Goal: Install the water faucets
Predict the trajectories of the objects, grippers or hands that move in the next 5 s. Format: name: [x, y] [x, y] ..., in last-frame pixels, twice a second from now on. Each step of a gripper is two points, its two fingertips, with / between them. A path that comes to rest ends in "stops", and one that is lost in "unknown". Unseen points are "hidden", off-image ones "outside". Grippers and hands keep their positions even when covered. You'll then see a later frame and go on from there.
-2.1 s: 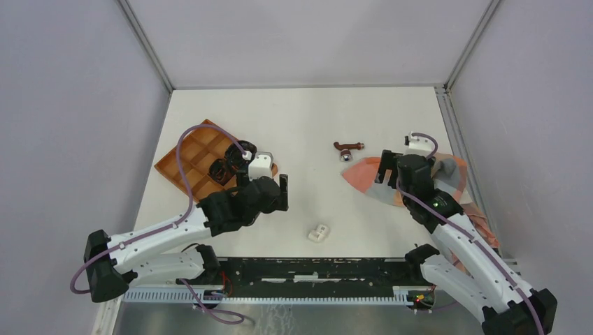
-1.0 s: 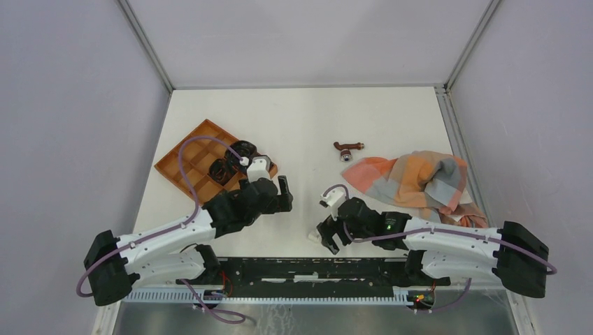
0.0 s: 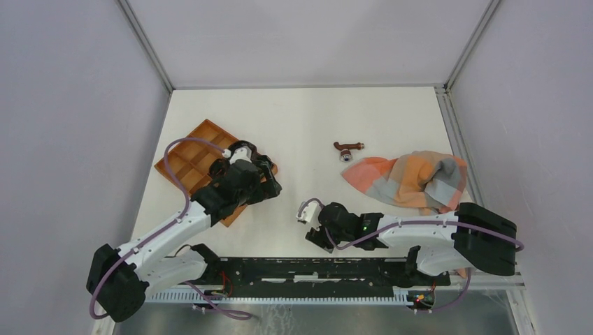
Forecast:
white plastic pipe fitting: hidden hidden [322, 214] [321, 215] [319, 215] [318, 215] [316, 212] [301, 193] [293, 192] [297, 195] [297, 195]
robot's left gripper: [256, 193]/[279, 186] [270, 191]/[291, 186] [301, 208]/[313, 208] [306, 211]/[319, 208] [310, 213]/[318, 210] [312, 210]/[320, 206] [314, 210]/[318, 208] [297, 188]/[304, 187] [288, 193]/[297, 191] [292, 194]/[306, 191] [284, 186]/[308, 185]
robot's right gripper: [318, 241]/[325, 224] [318, 233]/[325, 219] [317, 220]/[325, 209] [315, 219]/[324, 207] [314, 221]/[322, 209] [314, 220]/[322, 208] [314, 219]/[323, 208] [331, 206]/[352, 192] [351, 195]/[376, 190] stops

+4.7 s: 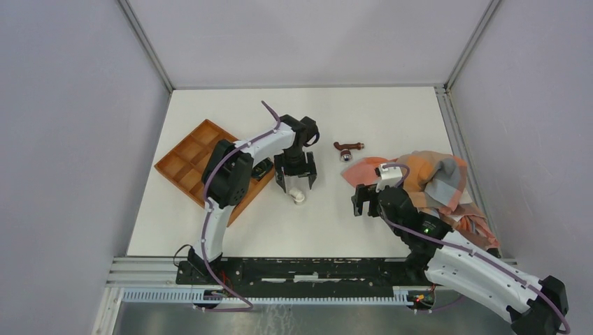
white plastic pipe fitting: [297, 195] [297, 195] [297, 195] [297, 195] [299, 198] [301, 202] [301, 202] hidden [305, 206] [305, 206] [303, 201]
robot's left gripper: [287, 191]/[310, 188] [282, 183]/[306, 187] [282, 179]/[301, 193] [296, 181]/[311, 197] [292, 193]/[309, 206] [291, 201]/[311, 214] [291, 187]/[309, 205] [296, 201]/[311, 215] [298, 206]/[314, 217] [301, 205]/[313, 213] [301, 200]/[309, 204]

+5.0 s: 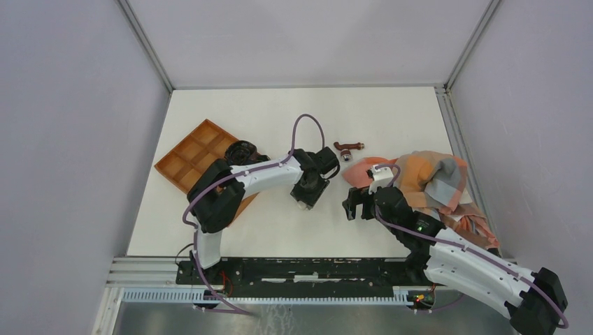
white plastic pipe fitting: [304, 202] [295, 189] [292, 184] stops
brown faucet with knob: [347, 150] [347, 150] [347, 150] [347, 150] [347, 150] [343, 155] [337, 170] [333, 187] [331, 200] stops
robot's left gripper: [301, 202]/[309, 206] [288, 184]/[297, 188] [285, 179]/[303, 185] [285, 143]/[307, 147] [270, 157]/[292, 158] [275, 152]/[297, 153] [288, 155]/[307, 158] [311, 174]/[324, 176] [321, 186]/[334, 187] [329, 192]/[337, 191] [332, 191]/[339, 190]
robot's right gripper: [344, 202]/[368, 196] [347, 196]/[373, 190] [354, 171]/[381, 170] [340, 145]/[364, 145] [337, 152]/[357, 152] [337, 153]/[346, 152] [334, 175]/[340, 169] [329, 203]/[332, 193] [329, 211]/[330, 201] stops

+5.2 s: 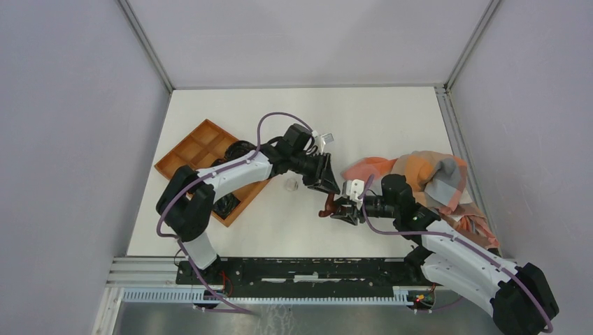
brown faucet with knob: [332, 204] [330, 188] [327, 171] [327, 163] [329, 163] [333, 162] [336, 160] [324, 176] [322, 194] stops
robot's left gripper: [335, 193]/[339, 192] [331, 180]/[336, 180] [321, 150]/[324, 150] [319, 143]/[322, 143] [323, 146]/[325, 146] [322, 144]/[324, 145] [313, 149]/[323, 150] [312, 149]/[324, 166] [319, 177]/[326, 195] [328, 182]/[332, 192] [331, 185]/[334, 192]
robot's right gripper: [330, 215]/[332, 204] [330, 204]/[336, 189] [339, 178]/[354, 169] [346, 172]/[350, 168] [335, 162]/[335, 159] [324, 164]/[324, 163] [332, 164]/[333, 164] [323, 185]/[325, 181] [324, 200]/[324, 195] stops

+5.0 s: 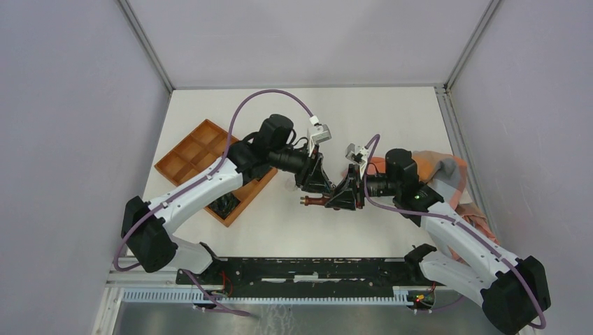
brown faucet with knob: [322, 198] [321, 196] [322, 195] [323, 194] [323, 194] [326, 192] [348, 181] [361, 177] stops
robot's left gripper: [331, 185]/[334, 192] [330, 183]/[333, 189] [333, 178]/[335, 184] [334, 179]/[336, 185] [333, 182]/[335, 187] [332, 180]/[335, 188] [296, 154]/[314, 161] [281, 179]/[303, 182] [284, 179]/[303, 183] [288, 184]/[299, 186] [288, 185]/[299, 187]
robot's right gripper: [325, 203]/[326, 199] [323, 204]/[326, 189] [321, 202]/[324, 189] [316, 204]/[317, 195] [316, 202]/[316, 196] [317, 201]/[318, 195] [335, 186]/[340, 181] [352, 182]/[360, 179] stops

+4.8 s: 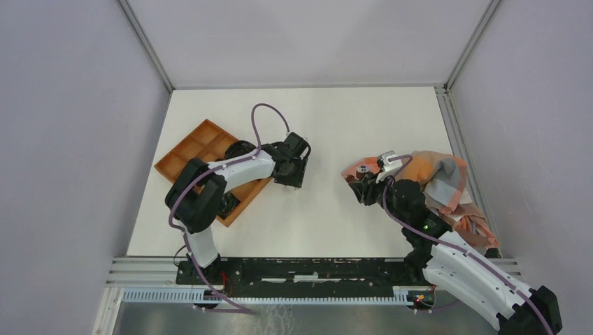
white plastic pipe fitting: [292, 184] hidden hidden [312, 175] [311, 179] [297, 171] [305, 175] [311, 189] [314, 194] [317, 196] [318, 198]
brown faucet with knob: [360, 177] [358, 177] [358, 178] [362, 179] [362, 176] [340, 193] [336, 211] [339, 224] [340, 230] [337, 234] [333, 234]
robot's left gripper: [288, 183]/[299, 185] [289, 184]/[298, 186] [303, 165]/[310, 166] [314, 178]/[316, 174] [312, 184]/[314, 179] [304, 178]/[305, 173] [305, 176]/[305, 170] [312, 194]/[313, 189] [316, 198]/[318, 194] [319, 203]/[321, 199] [320, 205]/[322, 201]
robot's right gripper: [350, 182]/[357, 179] [349, 183]/[356, 180] [347, 182]/[353, 176] [345, 184]/[350, 175] [357, 176]/[363, 168] [338, 186]/[343, 178] [332, 202]/[336, 195] [343, 213]/[346, 210] [340, 220]/[342, 218] [337, 223]/[338, 221] [333, 226]/[333, 226]

